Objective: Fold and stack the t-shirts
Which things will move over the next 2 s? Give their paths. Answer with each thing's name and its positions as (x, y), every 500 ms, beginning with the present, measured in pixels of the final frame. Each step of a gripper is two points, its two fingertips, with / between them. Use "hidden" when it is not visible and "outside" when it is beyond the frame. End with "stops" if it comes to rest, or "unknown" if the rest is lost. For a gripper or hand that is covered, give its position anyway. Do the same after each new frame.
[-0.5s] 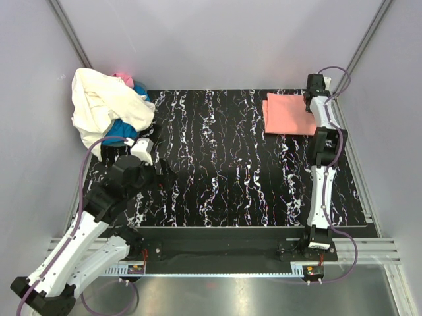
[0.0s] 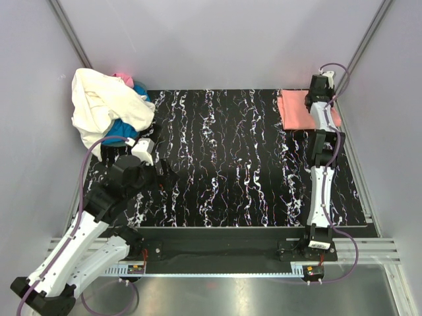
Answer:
robot's right gripper: (333, 104)/(333, 104) (330, 101)/(344, 103) (343, 93)/(361, 99) (285, 68)/(305, 77) (210, 156)/(225, 155)

